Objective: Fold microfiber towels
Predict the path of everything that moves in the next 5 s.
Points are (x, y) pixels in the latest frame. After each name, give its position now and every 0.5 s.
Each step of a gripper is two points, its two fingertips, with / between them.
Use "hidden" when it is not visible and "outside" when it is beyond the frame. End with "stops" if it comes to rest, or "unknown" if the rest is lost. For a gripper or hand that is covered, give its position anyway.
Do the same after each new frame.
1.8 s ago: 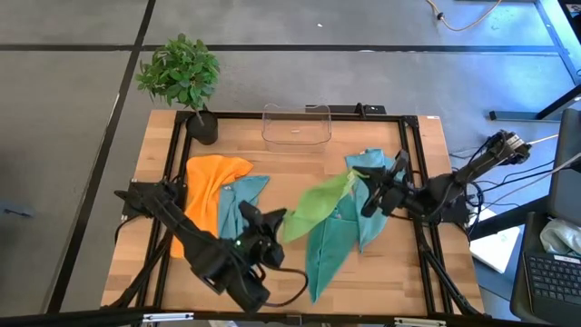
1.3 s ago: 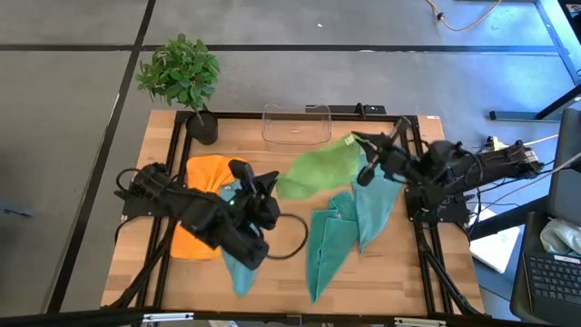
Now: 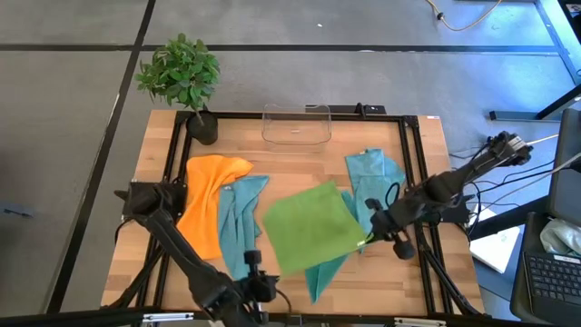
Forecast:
green microfiber towel: (311, 227) (313, 202) (316, 169) (310, 156) (315, 191) (319, 213) (318, 209) (317, 205) stops
robot's left gripper: (277, 279)/(277, 279) (272, 218)/(272, 218) (261, 175)/(261, 175) (260, 156)/(260, 156) (274, 226)/(274, 226) (282, 262)/(282, 262) (274, 215)/(274, 215) (272, 213)/(272, 213) (270, 212)/(270, 212) (268, 210)/(268, 210) (263, 207)/(263, 207)
robot's right gripper: (367, 244)/(367, 243) (351, 162)/(351, 162) (353, 132)/(353, 132) (349, 116)/(349, 116) (356, 188)/(356, 188) (371, 228)/(371, 228) (356, 187)/(356, 187) (351, 181)/(351, 181) (348, 175)/(348, 175) (343, 174)/(343, 174) (343, 171)/(344, 170)

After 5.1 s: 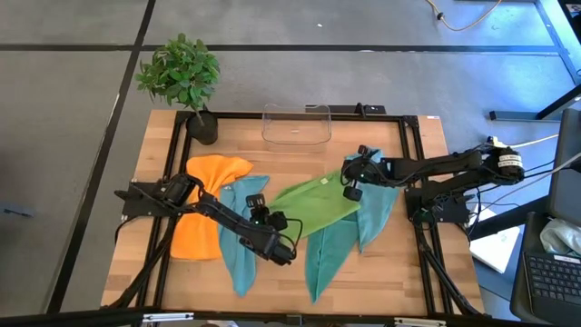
robot's left gripper: (264, 206)/(264, 206) (265, 203)/(265, 203) (266, 204)/(266, 204) (265, 203)/(265, 203) (266, 202)/(266, 202) (266, 195)/(266, 195) (265, 194)/(266, 198) (262, 196)/(263, 201) (284, 229)/(285, 236) (292, 235)/(292, 242) (288, 234)/(288, 240)
robot's right gripper: (343, 170)/(344, 169) (338, 175)/(338, 169) (334, 177)/(334, 168) (334, 174)/(334, 174) (348, 173)/(348, 173) (351, 168)/(352, 167) (347, 173)/(348, 170) (344, 195)/(343, 192) (353, 217)/(351, 213) (356, 216)/(351, 204) (354, 208)/(352, 201)

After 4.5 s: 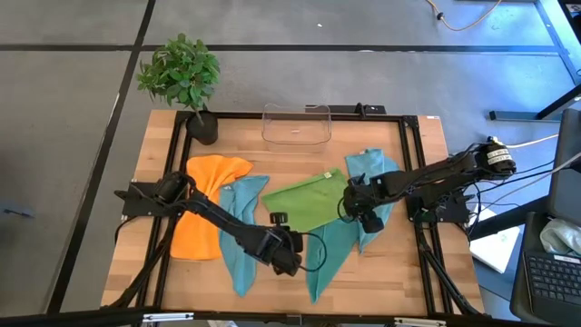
green microfiber towel: (308, 203) (308, 203) (306, 203) (305, 203) (303, 203) (302, 207) (302, 209) (302, 215) (302, 216) stops
robot's left gripper: (292, 235)/(292, 242) (288, 234)/(288, 240) (288, 235)/(289, 241) (281, 231)/(281, 232) (269, 219)/(269, 219) (266, 221)/(266, 221) (266, 222)/(266, 222) (290, 245)/(290, 245) (290, 242)/(290, 242) (291, 243)/(291, 243) (280, 262)/(280, 262)
robot's right gripper: (356, 216)/(351, 204) (354, 208)/(352, 201) (354, 207)/(353, 205) (353, 206)/(353, 205) (346, 211)/(346, 210) (349, 214)/(347, 211) (348, 217)/(345, 206) (319, 253)/(313, 242) (298, 249)/(296, 237) (294, 247)/(293, 236) (305, 248)/(304, 239)

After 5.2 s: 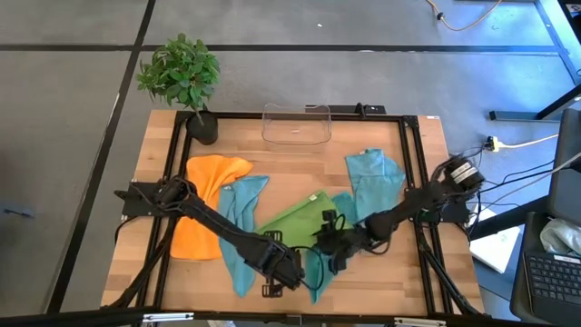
green microfiber towel: (299, 223) (294, 232) (293, 227) (295, 220) (294, 218) (293, 216) (289, 213) (289, 213) (289, 213) (294, 212) (311, 212)
teal microfiber towel: (329, 242) (328, 241) (326, 235) (324, 227) (324, 226) (323, 225) (322, 224) (322, 224) (323, 225) (329, 228) (353, 241)
robot's left gripper: (279, 268)/(279, 268) (286, 281)/(286, 281) (285, 269)/(286, 269) (290, 254)/(290, 254) (290, 252)/(290, 253) (291, 245)/(291, 245) (290, 244)/(290, 244) (289, 245)/(289, 246) (290, 242)/(290, 242) (290, 241)/(290, 241) (286, 239)/(286, 239)
robot's right gripper: (314, 243)/(313, 235) (312, 225)/(312, 217) (306, 211)/(306, 203) (298, 198)/(297, 190) (292, 196)/(291, 188) (282, 196)/(281, 188) (281, 188)/(280, 181) (330, 197)/(330, 189) (326, 219)/(325, 211) (344, 224)/(345, 217) (372, 233)/(373, 225)

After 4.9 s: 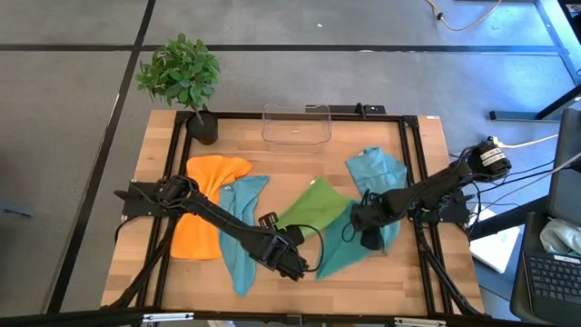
green microfiber towel: (310, 210) (314, 220) (314, 224) (314, 229) (313, 231) (312, 233) (310, 230) (304, 224) stops
teal microfiber towel: (347, 238) (376, 254) (384, 252) (393, 249) stops
robot's left gripper: (286, 239)/(286, 239) (286, 240)/(286, 240) (289, 255)/(289, 255) (294, 262)/(294, 262) (296, 275)/(296, 275) (297, 273)/(297, 274) (298, 272)/(298, 272) (303, 259)/(304, 259) (311, 248)/(311, 250) (311, 251)/(311, 254) (305, 260)/(305, 263)
robot's right gripper: (368, 231)/(369, 223) (391, 247)/(392, 239) (415, 238)/(416, 230) (369, 232)/(370, 223) (345, 233)/(344, 225) (337, 224)/(337, 216) (334, 227)/(333, 219) (322, 216)/(321, 208) (311, 209)/(311, 202) (317, 208)/(316, 200) (328, 250)/(324, 241)

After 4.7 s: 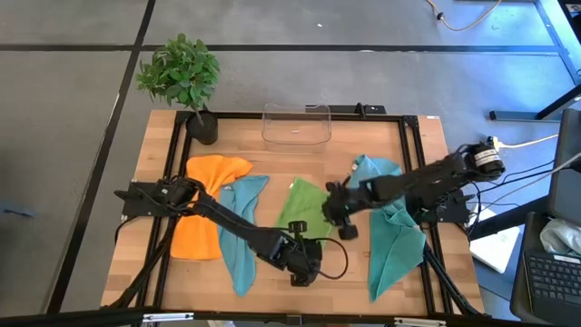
green microfiber towel: (300, 220) (302, 221) (304, 223) (305, 225) (306, 227) (307, 228) (307, 230) (309, 234) (309, 231) (310, 227) (312, 224)
robot's left gripper: (312, 251)/(312, 254) (293, 261)/(293, 264) (283, 253)/(283, 255) (282, 257)/(282, 259) (286, 262)/(286, 262) (287, 262)/(287, 262) (287, 262)/(287, 263) (286, 262)/(286, 263) (287, 264)/(287, 265) (288, 260)/(289, 268) (286, 256)/(287, 263)
robot's right gripper: (325, 223)/(323, 215) (324, 264)/(320, 256) (318, 279)/(310, 266) (315, 276)/(312, 269) (314, 275)/(314, 273) (315, 277)/(315, 276) (315, 277)/(315, 277) (315, 283)/(315, 282) (315, 270)/(314, 270) (316, 260)/(316, 259) (322, 232)/(321, 232)

